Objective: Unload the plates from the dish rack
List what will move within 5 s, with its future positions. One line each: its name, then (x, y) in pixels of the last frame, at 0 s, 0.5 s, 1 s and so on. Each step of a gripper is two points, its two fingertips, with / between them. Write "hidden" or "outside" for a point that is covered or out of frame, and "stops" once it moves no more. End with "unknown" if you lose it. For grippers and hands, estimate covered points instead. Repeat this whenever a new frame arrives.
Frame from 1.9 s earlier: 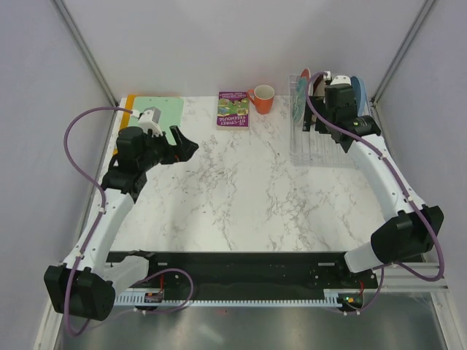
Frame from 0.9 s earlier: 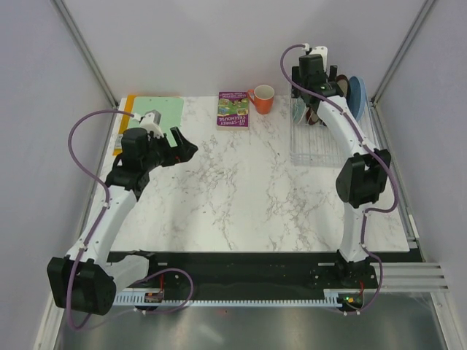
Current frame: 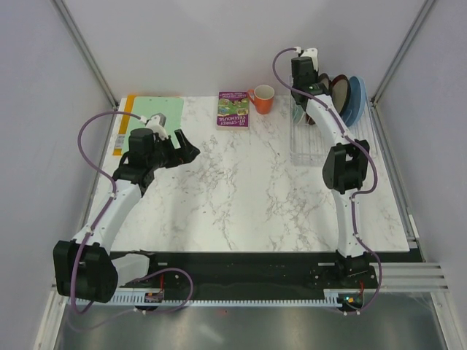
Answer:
red and teal floral plate: (301, 96) hidden hidden hidden (246, 151) (233, 153) (224, 169) (216, 183) (218, 173) (219, 166) (218, 166)
robot's left gripper: (179, 155)/(198, 150) (180, 154)/(199, 150) (184, 155)/(203, 151) (196, 160)/(209, 156) (201, 159)/(210, 156) (207, 157)/(210, 155) (207, 159)/(208, 159) (196, 181)/(196, 180) (201, 163)/(201, 163) (196, 166)/(203, 161) (190, 163)/(204, 152)
robot's right gripper: (312, 88)/(312, 88) (306, 83)/(306, 83) (317, 65)/(317, 65) (283, 106)/(283, 106) (267, 142)/(267, 142) (251, 146)/(251, 146) (254, 133)/(269, 133) (291, 87)/(312, 89) (311, 83)/(330, 84) (318, 87)/(336, 88) (323, 95)/(339, 95)

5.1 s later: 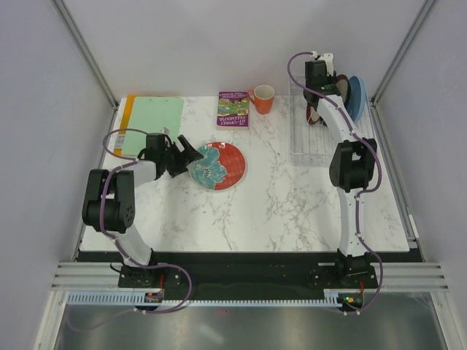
cream plate with maroon rim: (320, 98) hidden hidden hidden (282, 103) (257, 136) (242, 147) (243, 145) (227, 154) (212, 161) (217, 162)
robot's left gripper: (187, 168)/(202, 156) (184, 155)/(199, 144) (185, 158)/(201, 148) (186, 157)/(202, 147) (195, 152)/(208, 146) (207, 151)/(218, 147) (219, 154)/(229, 151) (223, 150)/(223, 150) (201, 161)/(203, 160) (195, 169)/(197, 168) (200, 168)/(202, 167)
robot's right gripper: (327, 95)/(334, 95) (327, 92)/(327, 92) (326, 90)/(326, 90) (341, 80)/(341, 80) (313, 88)/(313, 88) (277, 136)/(277, 136) (261, 138)/(261, 138) (261, 139)/(266, 139) (262, 135)/(278, 136) (271, 133)/(287, 134) (289, 129)/(307, 130)

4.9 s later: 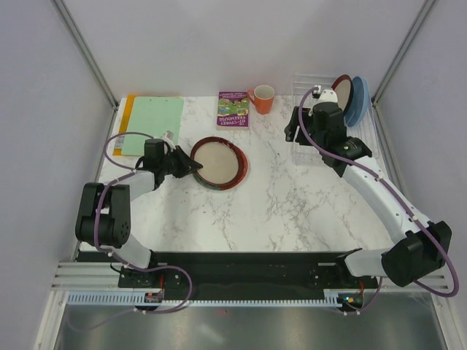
cream plate with maroon rim: (338, 100) (338, 100) hidden (338, 100) (338, 100) (338, 100) (336, 100) hidden (310, 98) (285, 125) (256, 144)
robot's left gripper: (200, 167)/(201, 166) (199, 175)/(211, 165) (190, 176)/(206, 165) (181, 180)/(202, 173) (174, 164)/(196, 156) (181, 164)/(202, 157) (185, 161)/(205, 155) (188, 164)/(207, 158) (191, 161)/(211, 155) (210, 159)/(223, 153) (222, 156)/(230, 150)
robot's right gripper: (286, 129)/(305, 131) (304, 115)/(325, 117) (326, 105)/(349, 106) (334, 100)/(355, 101) (339, 96)/(358, 97) (345, 98)/(354, 98) (351, 97)/(351, 97) (348, 94)/(349, 94) (345, 89)/(347, 89) (295, 126)/(297, 126) (277, 139)/(278, 139)

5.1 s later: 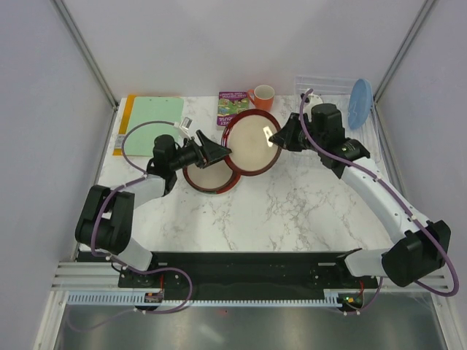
cream plate with maroon rim: (252, 142) (250, 144) (248, 149) (219, 156) (210, 164) stops
robot's left gripper: (224, 156)/(231, 150) (230, 151)/(230, 151) (227, 155)/(227, 155) (197, 159)/(197, 159) (191, 171)/(191, 171) (189, 170)/(193, 167) (182, 176)/(199, 165) (176, 167)/(194, 157) (179, 165)/(197, 156) (182, 164)/(199, 155) (183, 165)/(200, 156)
robot's right gripper: (273, 139)/(274, 139) (270, 142)/(271, 142) (261, 146)/(271, 147) (262, 144)/(274, 144) (272, 145)/(286, 144) (294, 133)/(314, 133) (332, 108)/(355, 109) (347, 100)/(367, 101) (357, 94)/(376, 94) (368, 98)/(383, 99) (369, 102)/(370, 102)

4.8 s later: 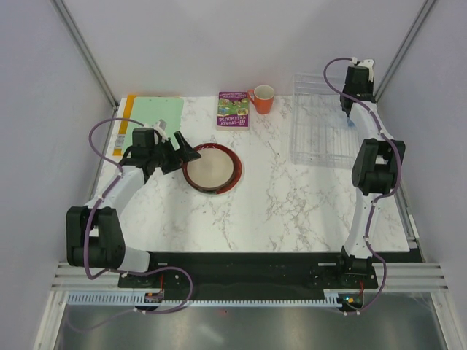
blue plate: (359, 102) hidden (375, 85) (325, 86) (270, 125) (241, 148) (235, 151) (210, 159) (212, 162) stops
robot's left gripper: (183, 164)/(200, 155) (184, 165)/(200, 156) (186, 168)/(202, 159) (191, 160)/(205, 153) (201, 155)/(212, 151) (218, 157)/(226, 155) (213, 156)/(215, 156) (194, 166)/(196, 164) (190, 172)/(200, 167) (184, 174)/(203, 166) (174, 158)/(195, 154)
robot's right gripper: (370, 102)/(370, 102) (366, 100)/(366, 100) (382, 88)/(382, 88) (343, 89)/(344, 89) (288, 130)/(288, 130) (260, 149)/(260, 149) (257, 154)/(275, 152) (268, 154)/(289, 151) (270, 160)/(292, 157) (272, 161)/(294, 158) (296, 154)/(322, 153)

